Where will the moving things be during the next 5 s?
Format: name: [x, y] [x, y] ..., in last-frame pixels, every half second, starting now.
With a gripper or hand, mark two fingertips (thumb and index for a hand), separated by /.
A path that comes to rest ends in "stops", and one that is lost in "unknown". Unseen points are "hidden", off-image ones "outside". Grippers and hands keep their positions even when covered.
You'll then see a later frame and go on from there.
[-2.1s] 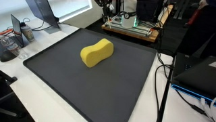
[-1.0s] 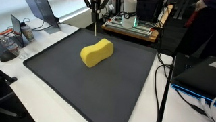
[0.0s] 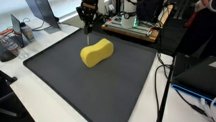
thin wooden stick: [88, 38] [90, 40] [92, 43] [92, 46] [92, 47] [93, 47] [93, 48] [93, 48] [94, 48] stops
black robot gripper: [86, 34]/[89, 33] [88, 37]/[92, 35] [91, 40]/[94, 39] [91, 43]/[94, 41] [91, 44]/[94, 42] [91, 44]/[94, 43] [92, 45]/[95, 43] [92, 45]/[95, 43] [93, 45]/[96, 44] stops
hand on the right: [209, 4]/[205, 6] [212, 7]/[206, 10] [212, 12]/[206, 17] [209, 18]/[203, 24] [210, 21]/[204, 27] [212, 22]/[207, 28] [214, 23]/[209, 28] [214, 22]/[209, 27] outside outside outside

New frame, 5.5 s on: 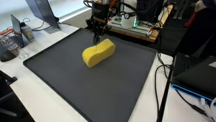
thin wooden stick: [96, 47] [96, 46] [96, 44] [99, 44] [100, 44] [102, 46] [100, 49] [95, 52] [90, 55] [77, 50] [69, 43]
black robot gripper: [95, 44]/[98, 43] [94, 43]/[97, 42] [95, 41]/[97, 40] [99, 41]/[101, 41] [100, 41]/[102, 42] [103, 43]/[105, 44] [101, 45]/[103, 47] [95, 49]/[98, 50] [90, 52]/[92, 53] [75, 47]/[78, 46] [65, 39]/[69, 37]
hand on the left: [196, 6]/[195, 11] [196, 6]/[195, 11] [195, 6]/[195, 11] [195, 6]/[195, 11] [195, 6]/[195, 11] [195, 6]/[195, 11] [195, 6]/[194, 11] [194, 6]/[194, 12] [193, 6]/[193, 12] [191, 7]/[192, 12] [190, 7]/[191, 12]

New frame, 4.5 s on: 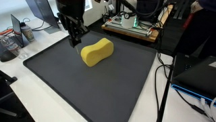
thin wooden stick: [77, 49] [69, 42] [71, 36] [73, 29] [74, 26] [75, 24] [77, 22] [80, 25] [81, 24] [88, 26] [95, 24]
black robot gripper: [74, 47]/[77, 45] [65, 38]/[69, 36] [66, 32]/[70, 30] [69, 26]/[72, 24] [69, 23]/[73, 21] [70, 20]/[73, 18] [71, 19]/[74, 17] [75, 21]/[78, 19] [77, 20]/[80, 19] [84, 23]/[87, 21] [93, 20]/[95, 19]
hand on the left: [191, 7]/[192, 12] [190, 7]/[190, 12] [191, 6]/[191, 11] [192, 6]/[192, 11] [195, 5]/[194, 10] [197, 4]/[196, 9] [199, 3]/[198, 8] stops

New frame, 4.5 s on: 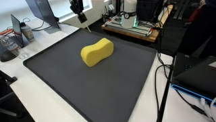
thin wooden stick: [87, 26] [95, 24] [103, 23] [110, 21] [116, 21] [120, 23] [125, 29] [120, 32] [112, 35] [105, 31] [102, 28]
black robot gripper: [83, 23]/[86, 21] [92, 20]/[95, 19] [101, 18]/[103, 17] [109, 16]/[112, 16] [116, 16]/[119, 16] [120, 18]/[122, 19] [126, 23]/[129, 24] [121, 27]/[124, 28] [112, 31]/[115, 31] [104, 26]/[106, 27] [100, 23]/[103, 23]
hand on the left: [200, 3]/[199, 7] [200, 3]/[199, 8] [199, 4]/[198, 8] [199, 4]/[198, 8] [198, 4]/[197, 9] [197, 4]/[197, 10] [196, 5]/[196, 10] stops

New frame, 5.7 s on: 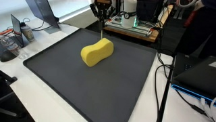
thin wooden stick: [102, 34] [99, 37] [97, 41] [98, 42] [98, 43] [99, 44] [99, 45] [99, 45] stops
black robot gripper: [100, 30]/[103, 30] [97, 33]/[100, 33] [96, 37]/[98, 37] [96, 39]/[99, 38] [97, 40]/[99, 39] [98, 41]/[100, 40] [98, 42]/[100, 41] [98, 42]/[100, 42] stops
hand on the right: [184, 1]/[178, 5] [185, 4]/[178, 8] [186, 6]/[179, 11] [187, 8]/[179, 14] [188, 11]/[180, 17] [189, 14]/[181, 20] [190, 16]/[182, 22] [189, 18]/[181, 24] [190, 19]/[182, 25] [190, 20]/[182, 26] [189, 21]/[182, 26]

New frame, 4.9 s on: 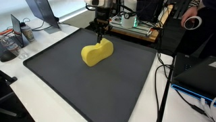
thin wooden stick: [99, 46] [99, 47] [99, 47] [99, 47] [100, 47] [100, 46] [100, 46] [99, 45] [99, 44] [100, 42] [103, 40]
black robot gripper: [98, 43]/[101, 43] [98, 44]/[101, 43] [98, 44]/[100, 43] [98, 44]/[100, 43] [99, 44]/[101, 43] [99, 43]/[101, 43] [98, 42]/[101, 42] [98, 42]/[101, 41] [98, 41]/[100, 40] [99, 39]/[101, 39] [103, 36]/[105, 37]
hand on the right: [190, 20]/[182, 26] [189, 21]/[182, 27] [189, 21]/[182, 27] [191, 15]/[183, 21] [192, 11]/[184, 18] [190, 8]/[182, 14] [189, 5]/[181, 11] [189, 3]/[181, 9] [189, 2]/[181, 8] [195, 1]/[188, 4] [205, 1]/[198, 3]

